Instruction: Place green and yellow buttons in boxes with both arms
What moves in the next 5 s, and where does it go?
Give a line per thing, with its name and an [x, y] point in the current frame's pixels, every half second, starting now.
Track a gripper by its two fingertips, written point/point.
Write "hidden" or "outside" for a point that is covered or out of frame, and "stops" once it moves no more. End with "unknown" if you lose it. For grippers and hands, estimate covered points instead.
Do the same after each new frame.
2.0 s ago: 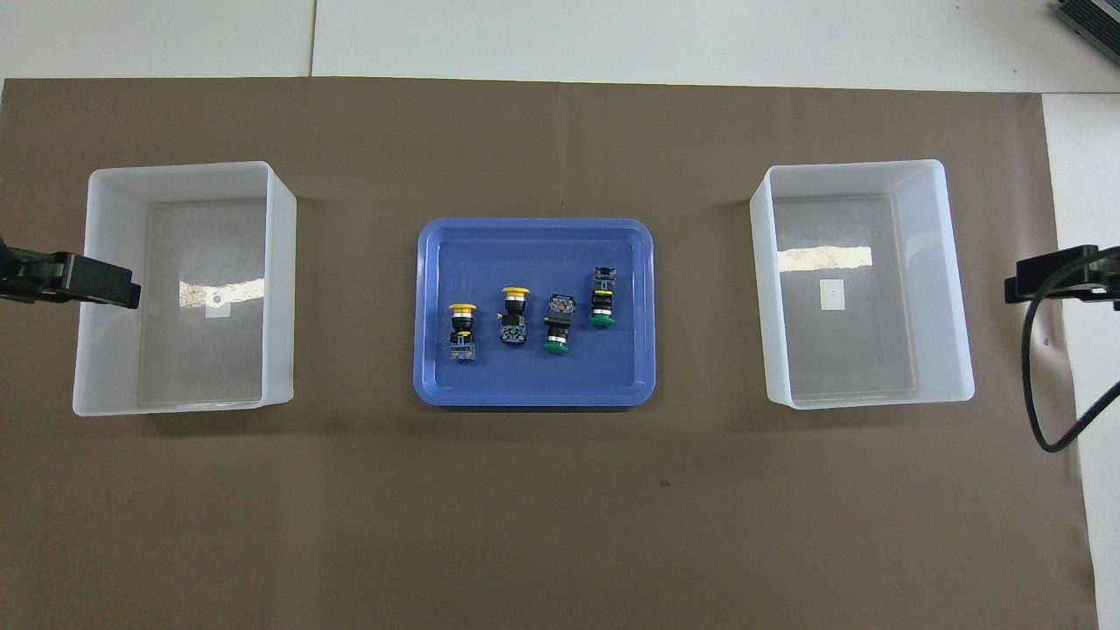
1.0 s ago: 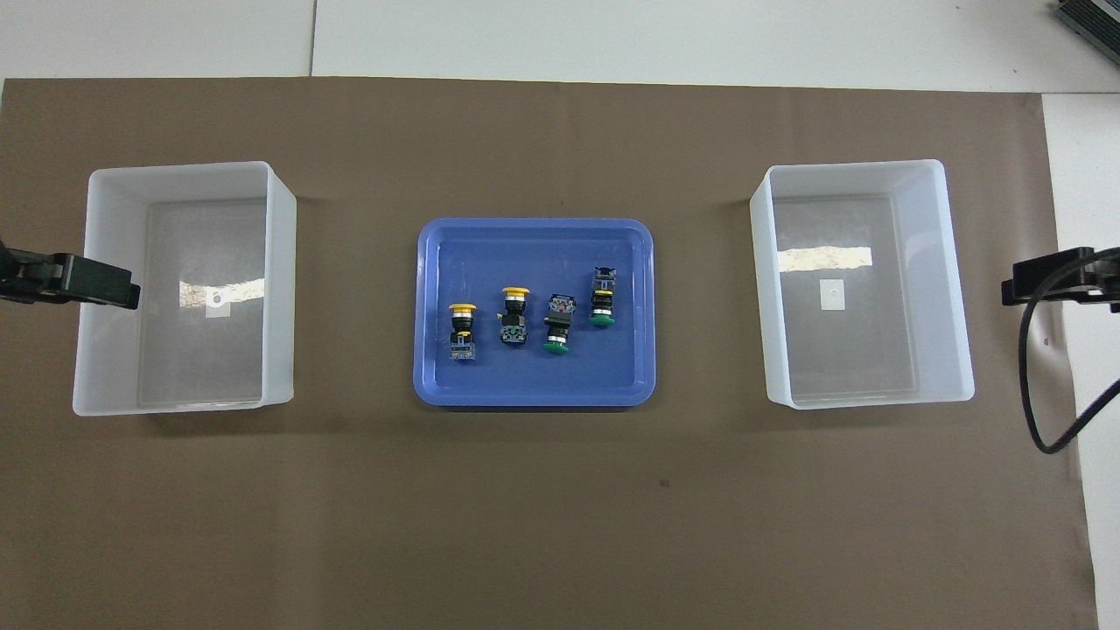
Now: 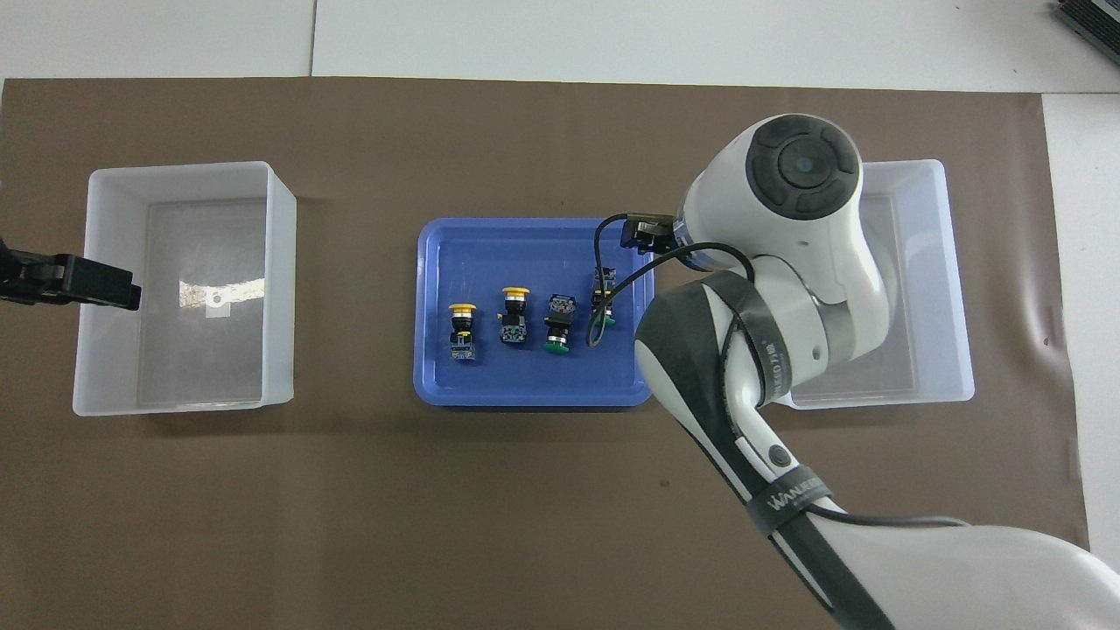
yellow push button: [462, 331] [462, 331] [462, 331] [462, 331] [462, 331] [462, 331] hidden hidden [306, 233] [229, 220] [207, 226]
green push button: [602, 296] [602, 296] [603, 296] [628, 285] [741, 246] [875, 246] [860, 256] [849, 264] hidden hidden [849, 264]
robot's left gripper: [129, 297]/[31, 293] [140, 298]/[42, 292] [216, 293]/[125, 280] [364, 311]/[286, 303] [449, 323]/[382, 319] [480, 328]/[418, 329] [496, 344]/[448, 347] [453, 315]/[431, 318] [334, 254]/[310, 257] [219, 236]/[195, 238] [233, 244]/[210, 246]
robot's right gripper: [717, 256]/[646, 245] [647, 268]/[583, 262] [630, 290]/[582, 287] [618, 284]/[597, 282] [754, 230]/[729, 230] [881, 233]/[858, 237] [858, 246]/[837, 250] [879, 246]/[834, 257] [843, 225]/[776, 230] [682, 271]/[616, 263] [615, 294]/[555, 283]

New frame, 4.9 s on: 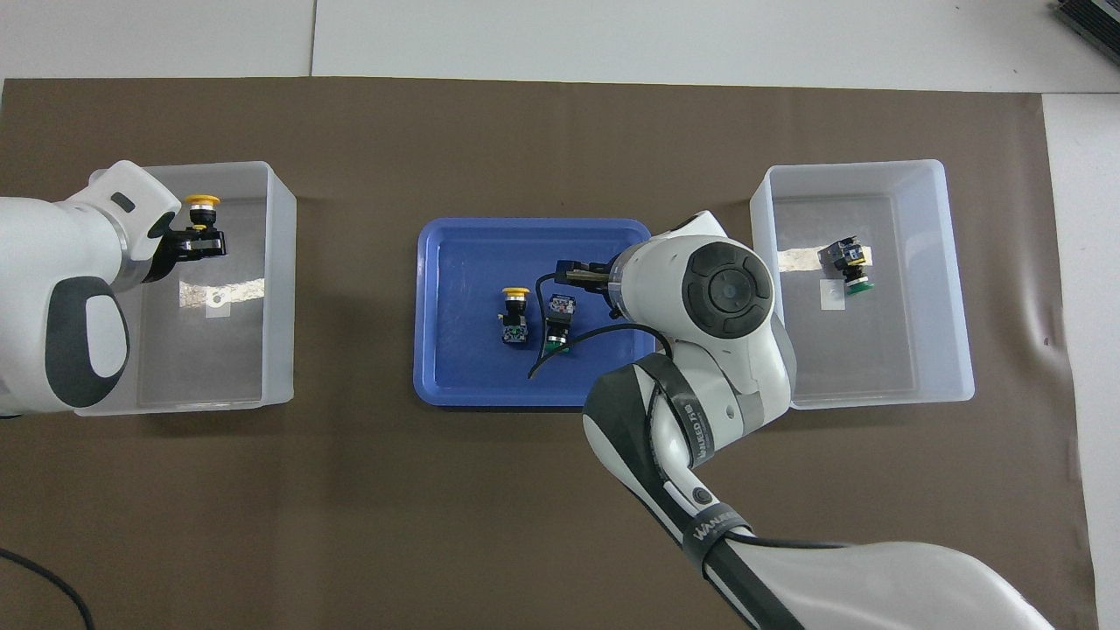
yellow push button: [203, 226] [227, 229] [236, 229] [241, 224] hidden [245, 224] stops
yellow push button: [515, 315] [515, 315] [515, 315] [515, 315] [515, 315] [515, 315] [515, 315] hidden hidden [362, 236] [191, 215]
green push button: [558, 324] [558, 324] [562, 325] [583, 321] [771, 281] [832, 289] [826, 311] stops
robot's left gripper: [229, 244]/[207, 246] [248, 245]/[226, 247] [246, 231]/[215, 232] [241, 219]/[170, 219] [393, 242]/[324, 239] [526, 307]/[463, 299] [555, 328]/[499, 320] [534, 317]/[508, 314] [449, 270]/[420, 270] [283, 237]/[251, 235] [190, 227]/[158, 226]
robot's right gripper: [622, 291]/[561, 279] [593, 312]/[543, 305] [583, 313]/[557, 309] [694, 252]/[665, 251] [834, 235]/[806, 244] [838, 287]/[813, 296] [863, 279]/[812, 296] [932, 249]/[859, 255] [1020, 264]/[932, 254] [1099, 298]/[1001, 283] [1092, 301]/[994, 286]

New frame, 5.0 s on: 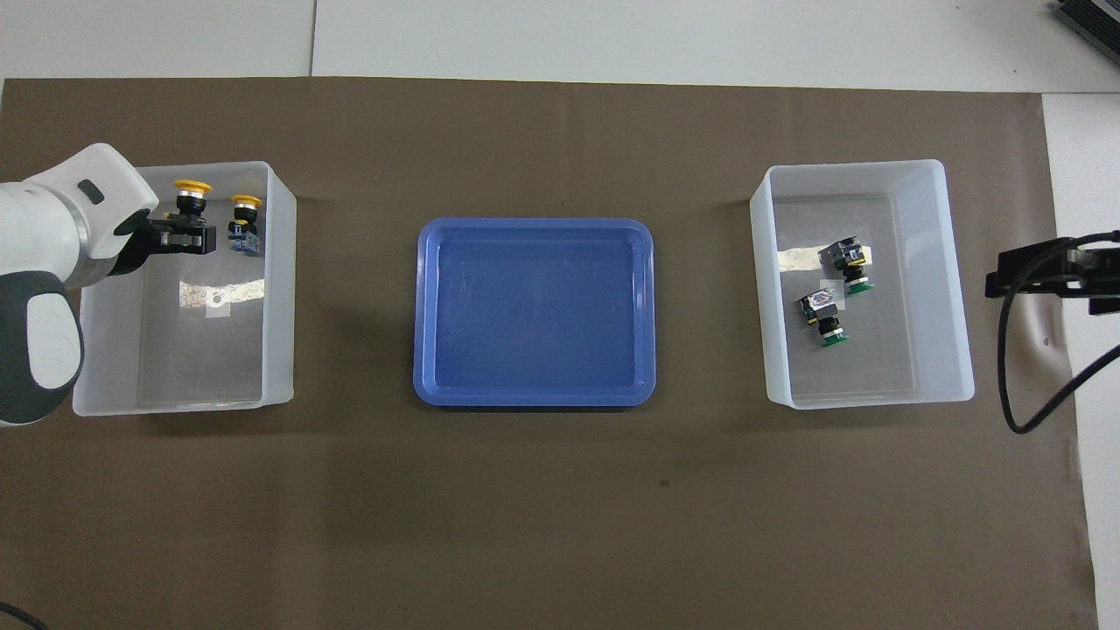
yellow push button: [191, 215] [188, 218] [191, 222] [206, 227] stops
robot's left gripper: [190, 227]/[158, 226] [189, 228]/[159, 229] [214, 234]/[186, 235] [220, 237]/[170, 238] [208, 224]/[142, 222] [226, 237]/[152, 227] [209, 245]/[124, 231] [177, 239]/[85, 223] [176, 283]/[82, 274] [177, 304]/[84, 296] [147, 288]/[48, 279]

